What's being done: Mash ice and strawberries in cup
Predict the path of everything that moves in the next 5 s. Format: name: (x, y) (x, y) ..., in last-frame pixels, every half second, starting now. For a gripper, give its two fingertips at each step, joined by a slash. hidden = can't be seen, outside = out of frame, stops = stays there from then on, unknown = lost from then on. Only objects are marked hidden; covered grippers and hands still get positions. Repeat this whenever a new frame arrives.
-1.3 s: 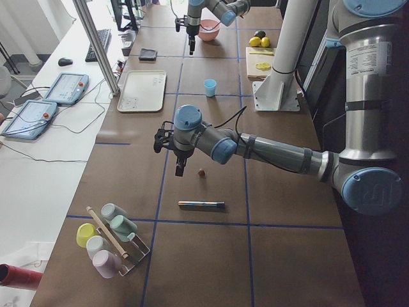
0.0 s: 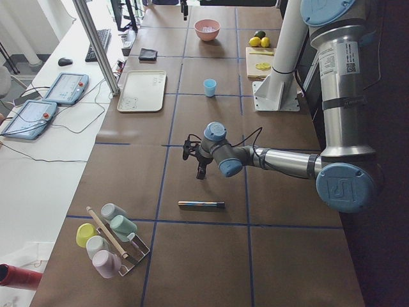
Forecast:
robot's left gripper: (199, 178)/(201, 162) (202, 179)/(204, 164) (201, 179)/(203, 165) (201, 178)/(202, 167) (202, 172)/(203, 167) (198, 140)/(198, 135) (200, 95)/(199, 91) (202, 79)/(201, 75) (205, 78)/(204, 74) (209, 80)/(208, 76) (210, 82)/(209, 79)
robot's right gripper: (185, 20)/(183, 13) (185, 18)/(183, 11) (185, 17)/(183, 10) (185, 17)/(183, 10) (185, 16)/(184, 9) (187, 8)/(185, 2) (192, 3)/outside (200, 3)/outside stops

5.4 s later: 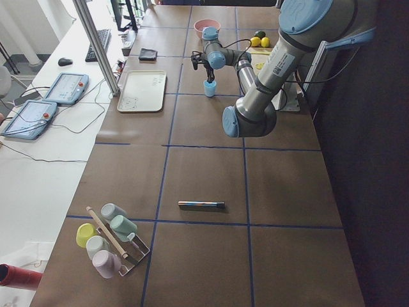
robot's left gripper: (210, 82)/(209, 78) (211, 83)/(208, 72) (207, 85)/(206, 74) (194, 103)/(195, 91) (180, 136)/(185, 121) (186, 171)/(191, 154) (189, 198)/(191, 179) (189, 210)/(190, 191) (192, 207)/(192, 190) (194, 213)/(194, 195) (194, 213)/(194, 196)

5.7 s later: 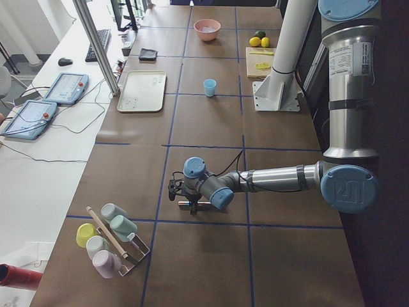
steel muddler with black tip: (201, 205) (201, 202) (194, 175) (186, 145) (179, 115) (183, 99) (187, 82) (195, 73) (205, 69) (213, 66) (213, 63)
robot's left gripper: (194, 213)/(194, 199) (193, 207)/(193, 202) (186, 184)/(187, 179) (172, 145)/(175, 140) (168, 106)/(172, 102) (174, 84)/(178, 80) (181, 75)/(186, 72) (185, 67)/(189, 65) (203, 61)/(207, 58) (209, 59)/(213, 57) (209, 58)/(213, 56)

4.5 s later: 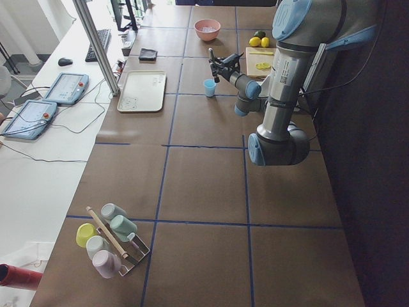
steel muddler with black tip: (213, 66) (213, 64) (212, 63) (210, 63) (208, 64) (207, 70) (206, 72) (205, 72) (202, 70) (200, 68) (194, 74)
robot's left gripper: (209, 60)/(213, 57) (209, 58)/(213, 56) (205, 56)/(209, 53) (204, 58)/(207, 55) (203, 59)/(206, 57) (201, 64)/(205, 61) (201, 67)/(204, 64) (201, 68)/(204, 65) (200, 68)/(204, 65) (195, 63)/(199, 60) (188, 62)/(192, 59)

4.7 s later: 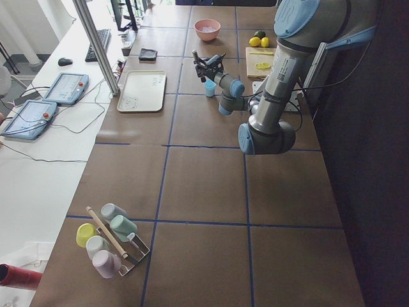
steel muddler with black tip: (199, 67) (189, 82) (180, 97) (179, 118) (186, 146) (191, 166) (195, 185) (197, 199) (197, 204) (196, 206) (196, 208)
robot's left gripper: (191, 59)/(195, 56) (184, 70)/(187, 66) (170, 92)/(173, 88) (163, 121)/(165, 116) (173, 149)/(173, 143) (183, 168)/(183, 162) (187, 190)/(188, 184) (190, 206)/(190, 200) (186, 207)/(187, 201) (184, 213)/(186, 201) (183, 211)/(187, 193)

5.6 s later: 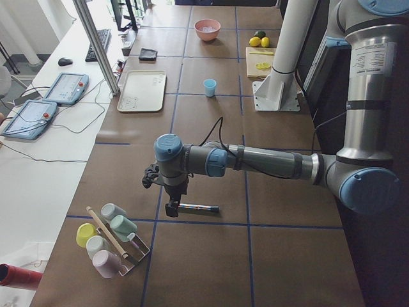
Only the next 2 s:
robot's left gripper: (177, 216)/(185, 196) (185, 223)/(191, 200) stops

